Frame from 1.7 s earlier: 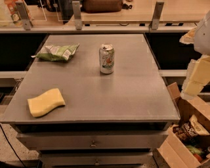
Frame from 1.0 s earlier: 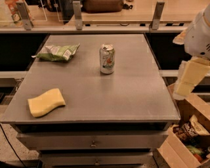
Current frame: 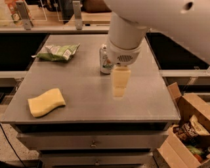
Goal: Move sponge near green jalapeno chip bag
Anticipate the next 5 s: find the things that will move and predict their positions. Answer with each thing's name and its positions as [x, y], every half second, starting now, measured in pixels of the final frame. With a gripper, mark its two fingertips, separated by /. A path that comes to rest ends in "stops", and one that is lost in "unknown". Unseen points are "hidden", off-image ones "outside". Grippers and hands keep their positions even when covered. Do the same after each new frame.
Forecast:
robot gripper: [118, 98]/[115, 49] [107, 99]/[105, 52] [101, 99]/[98, 53] [85, 101]/[79, 57] [75, 104]/[65, 61] [71, 107]/[58, 64] [69, 111]/[63, 70] [66, 115]/[67, 74] [62, 116]/[64, 74] [56, 115]/[61, 76] [53, 111]/[57, 81]

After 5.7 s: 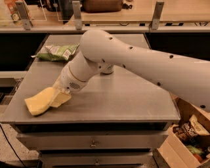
yellow sponge: [42, 101] [41, 100] [40, 100] [39, 90] [37, 78] [44, 73] [47, 67] [48, 59] [49, 53] [53, 53] [56, 51]
robot gripper: [51, 105]/[53, 88] [48, 105]/[51, 90] [48, 105]/[51, 91] [46, 95]/[49, 82] [43, 83]/[46, 71] [49, 79]/[52, 66] [52, 72]/[54, 60] [54, 64]/[56, 53] [55, 58]/[55, 46] [59, 57]/[60, 46] [61, 55]/[62, 44]

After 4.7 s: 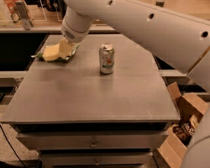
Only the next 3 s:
yellow sponge: [54, 52] [56, 51] [58, 49] [60, 46] [63, 44] [67, 42] [84, 52]
robot gripper: [60, 56]/[61, 46] [62, 54]/[63, 44] [63, 52]/[64, 42] [65, 50]/[66, 40] [69, 49]/[69, 40] [72, 47]/[72, 39] [66, 54]/[77, 37]

